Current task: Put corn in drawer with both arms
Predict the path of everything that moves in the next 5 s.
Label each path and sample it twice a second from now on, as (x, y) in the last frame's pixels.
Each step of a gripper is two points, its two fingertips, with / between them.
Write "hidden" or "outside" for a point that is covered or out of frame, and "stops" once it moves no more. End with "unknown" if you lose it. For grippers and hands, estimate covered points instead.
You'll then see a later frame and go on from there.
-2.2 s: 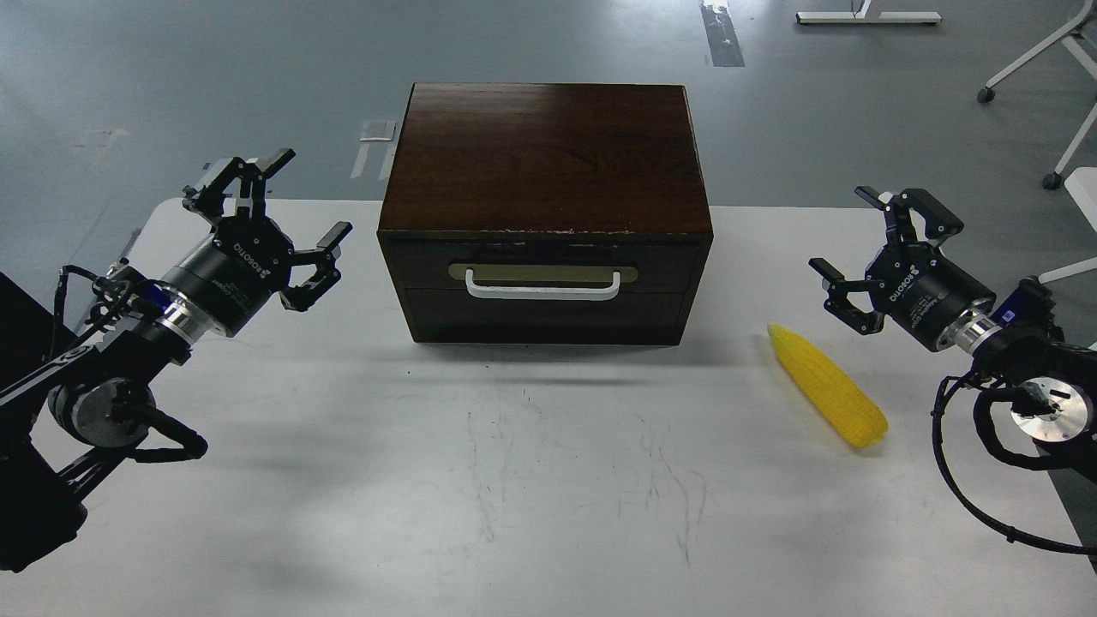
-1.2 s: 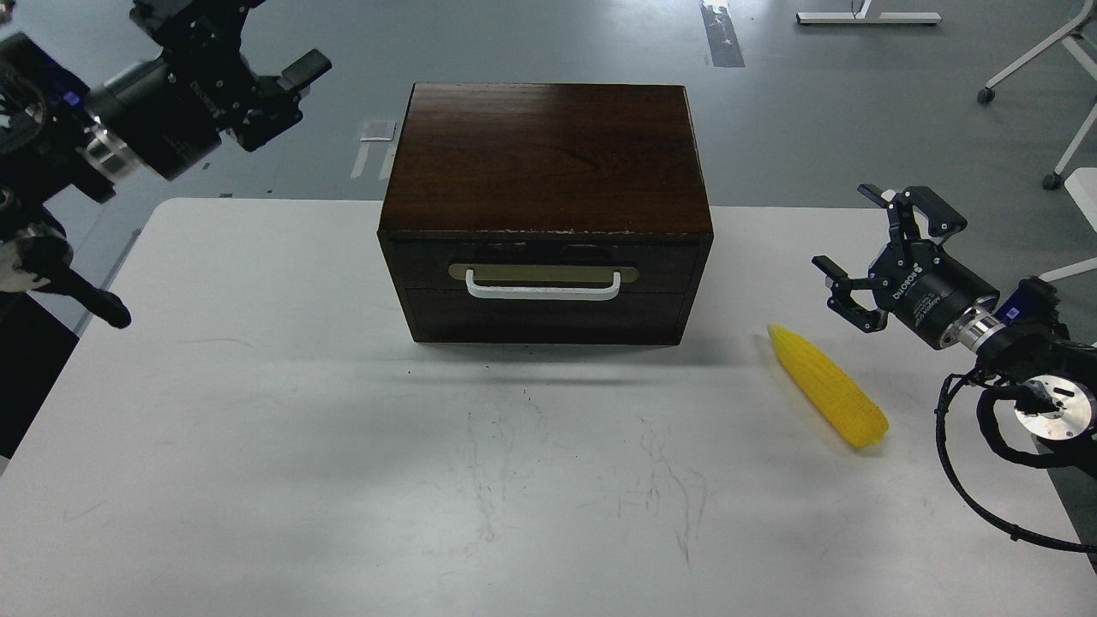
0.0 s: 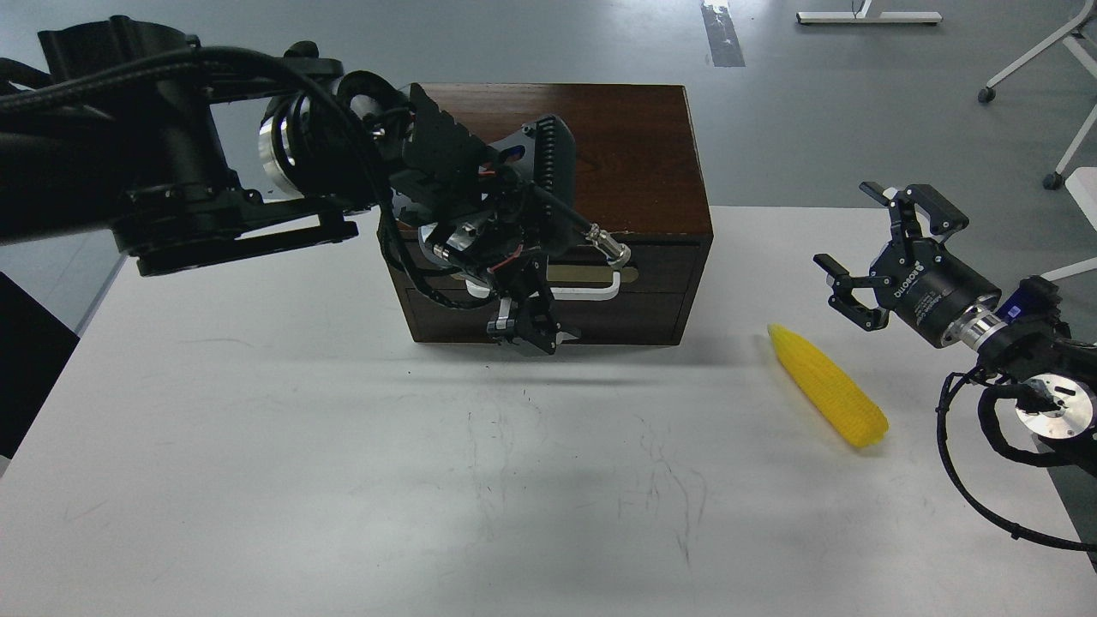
wooden drawer with white handle: (543, 267) (543, 267) (543, 267) (543, 267) (543, 267) (543, 273) (543, 295) (543, 309) (543, 319) stops
robot's left gripper: (568, 327)/(570, 241) (542, 340)/(548, 261) (529, 350)/(533, 272) (532, 355)/(535, 279) (531, 358)/(534, 283) (531, 379)/(537, 304) (543, 445)/(560, 365) (522, 483)/(544, 398) (531, 461)/(553, 377) (569, 452)/(590, 360) (729, 220)/(681, 193)
robot's right gripper: (869, 187)/(824, 253) (868, 189)/(823, 255) (869, 190)/(824, 256) (869, 193)/(825, 259) (869, 195)/(825, 260) (870, 203)/(826, 267) stops

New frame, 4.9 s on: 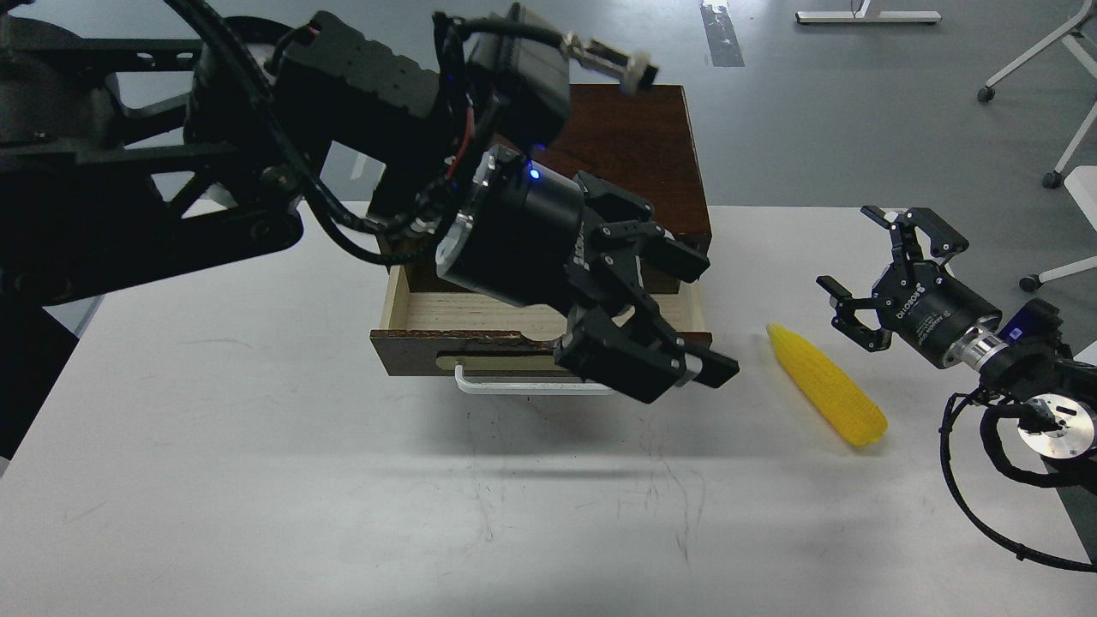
yellow corn cob: (830, 387) (830, 387) (830, 387) (830, 387) (830, 387) (830, 364) (799, 239) (640, 148) (566, 232) (549, 274) (553, 289)
robot's left gripper: (738, 323)/(700, 243) outside/(451, 78) (267, 85)/(319, 155) (270, 98)/(321, 166) (268, 96)/(319, 165) (273, 95)/(325, 165) (277, 95)/(329, 165) (278, 93)/(330, 162) (269, 89)/(322, 159) stops
robot's right gripper: (870, 211)/(827, 275) (870, 213)/(827, 277) (906, 218)/(894, 283) (873, 323)/(923, 335) (827, 386)/(873, 374) (834, 403)/(836, 402) (829, 222)/(831, 221) (640, 182)/(641, 180) (595, 255)/(595, 252) (588, 304)/(591, 273) (589, 315)/(593, 272)

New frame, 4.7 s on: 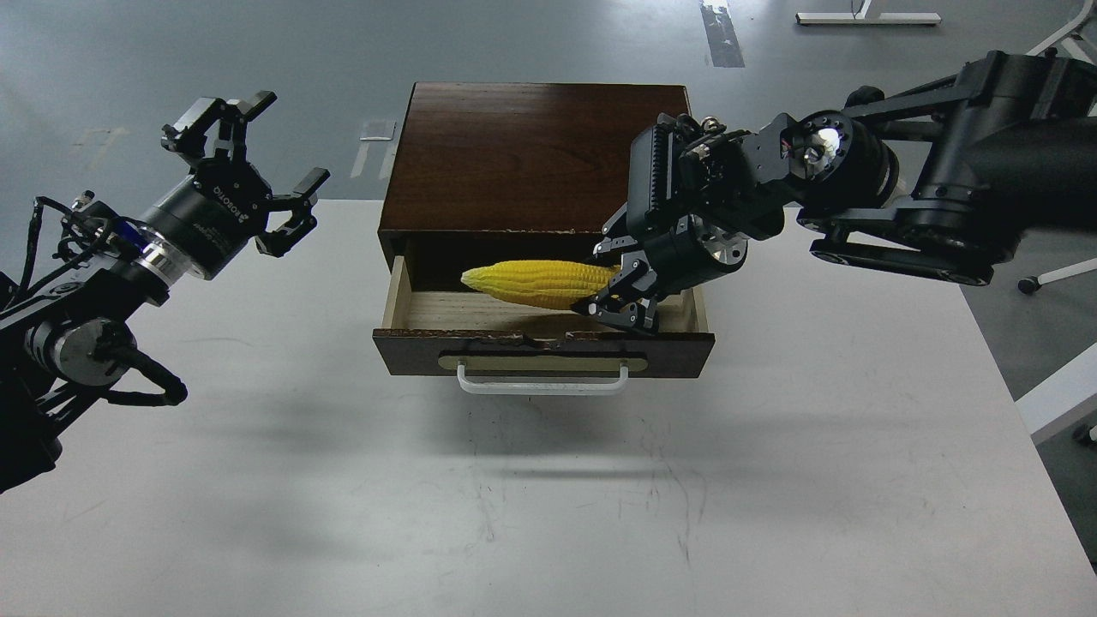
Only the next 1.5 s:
yellow corn cob: (550, 284) (555, 294) (556, 304) (555, 308)
robot's right gripper: (589, 312)/(593, 273) (590, 316)/(595, 269) (586, 312)/(592, 260) (556, 111)/(603, 77)

